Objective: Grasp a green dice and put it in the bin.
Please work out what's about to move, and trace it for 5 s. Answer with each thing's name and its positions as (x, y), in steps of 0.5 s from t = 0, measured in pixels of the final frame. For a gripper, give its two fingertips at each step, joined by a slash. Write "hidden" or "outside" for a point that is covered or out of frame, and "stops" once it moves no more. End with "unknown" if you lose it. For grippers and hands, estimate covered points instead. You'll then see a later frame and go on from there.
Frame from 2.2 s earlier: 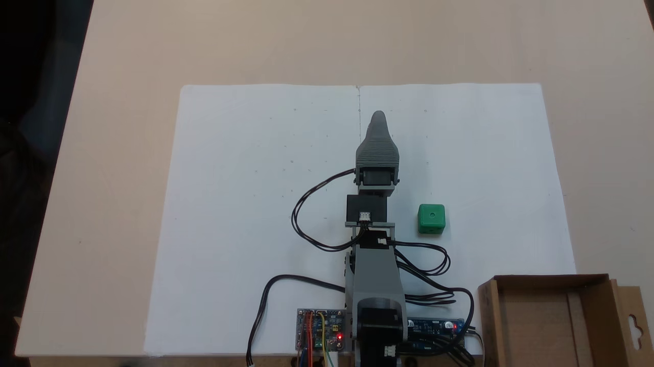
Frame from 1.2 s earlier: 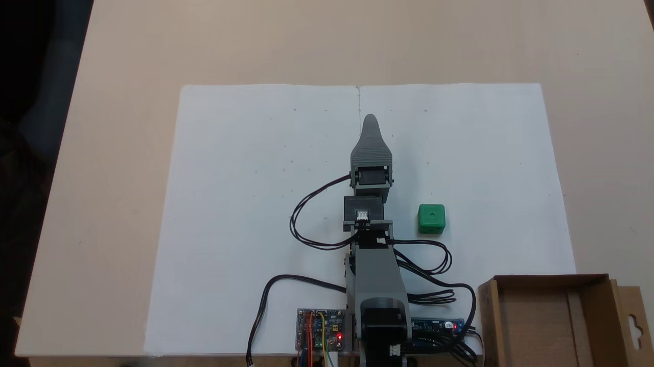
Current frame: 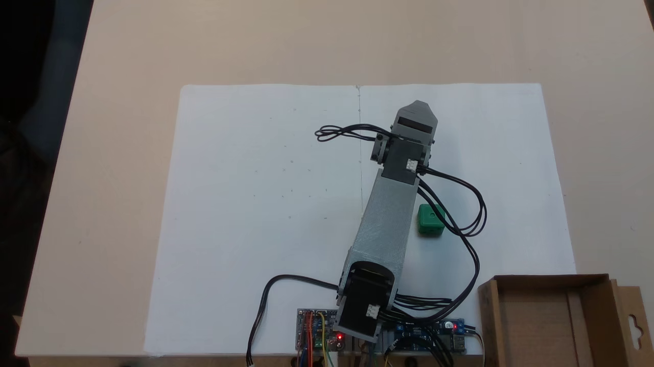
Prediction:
grey robot gripper: (418, 103)/(416, 112) (441, 159)/(437, 166) (445, 207)/(439, 210) (435, 223)/(433, 214) (436, 226)/(433, 205) (433, 230)/(432, 198) (431, 234)/(431, 198) (431, 236)/(430, 200) (433, 239)/(432, 205) stops

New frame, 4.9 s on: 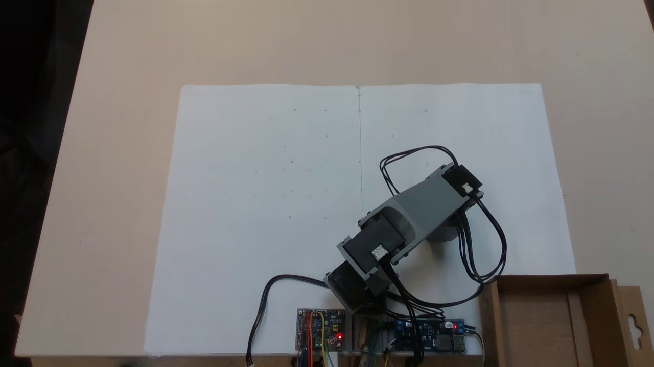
grey robot gripper: (436, 238)/(434, 205) (433, 238)/(431, 207) (432, 234)/(431, 207) (431, 231)/(430, 207) (437, 217)/(433, 196) (496, 181)/(480, 179) (547, 207)/(524, 213) (571, 280)/(545, 278) (571, 310)/(532, 304) (619, 288)/(540, 284) (600, 150)/(553, 174)

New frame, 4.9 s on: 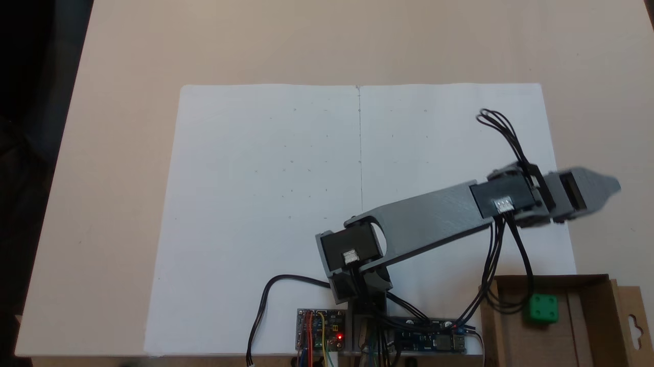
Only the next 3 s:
grey robot gripper: (619, 185)/(565, 203) (501, 73)/(479, 105) (397, 81)/(394, 106) (369, 131)/(370, 147) (372, 133)/(372, 142) (372, 118)/(372, 126) (373, 111)/(373, 119)

